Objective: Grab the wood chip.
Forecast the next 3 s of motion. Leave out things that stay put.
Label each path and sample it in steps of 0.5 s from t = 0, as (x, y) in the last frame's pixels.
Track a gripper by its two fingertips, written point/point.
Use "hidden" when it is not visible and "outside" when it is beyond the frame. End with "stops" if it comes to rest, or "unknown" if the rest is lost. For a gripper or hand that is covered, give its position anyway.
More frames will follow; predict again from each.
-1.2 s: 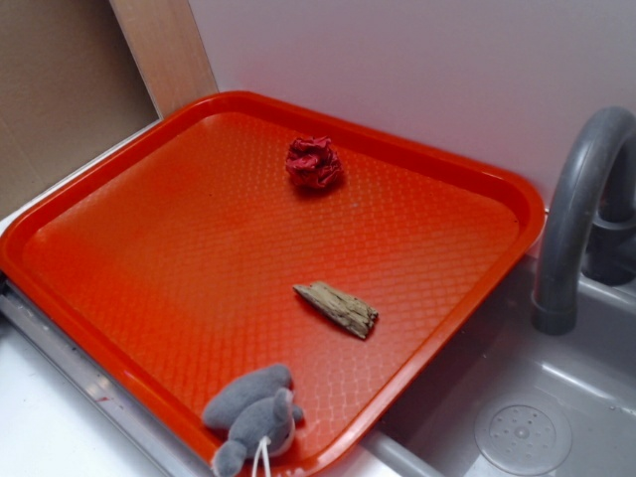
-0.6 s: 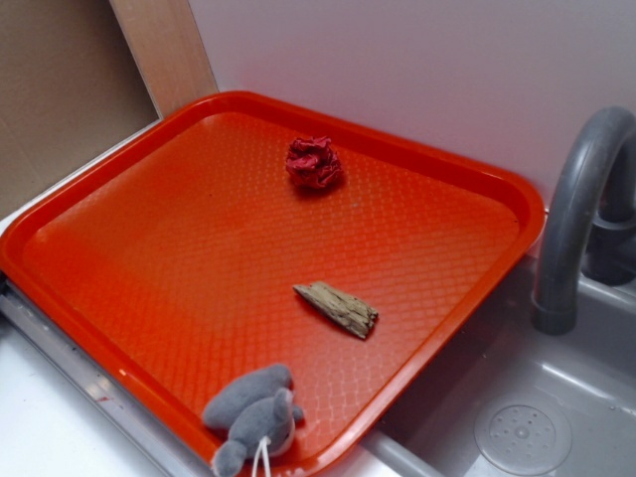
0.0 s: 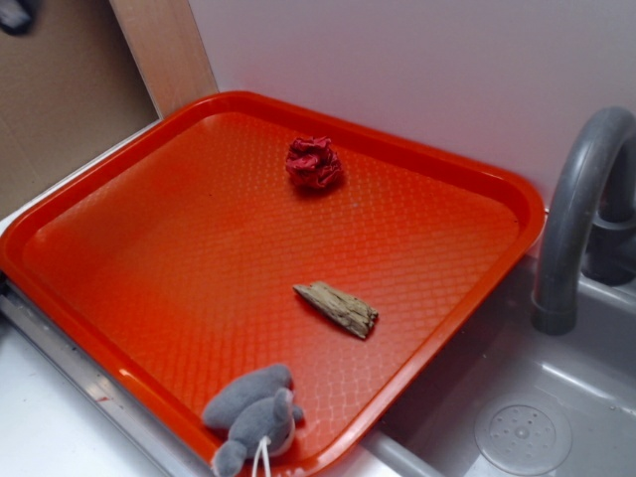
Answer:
brown wood chip: (339, 308) (339, 308) (339, 308) (339, 308) (342, 307) (340, 305) (314, 306)
robot's right gripper: outside/(43, 24) (268, 65)/(224, 119) (319, 210)/(250, 259) (355, 280)/(291, 327) (371, 306)/(312, 346) (359, 318)/(322, 343) (314, 227)/(292, 254)

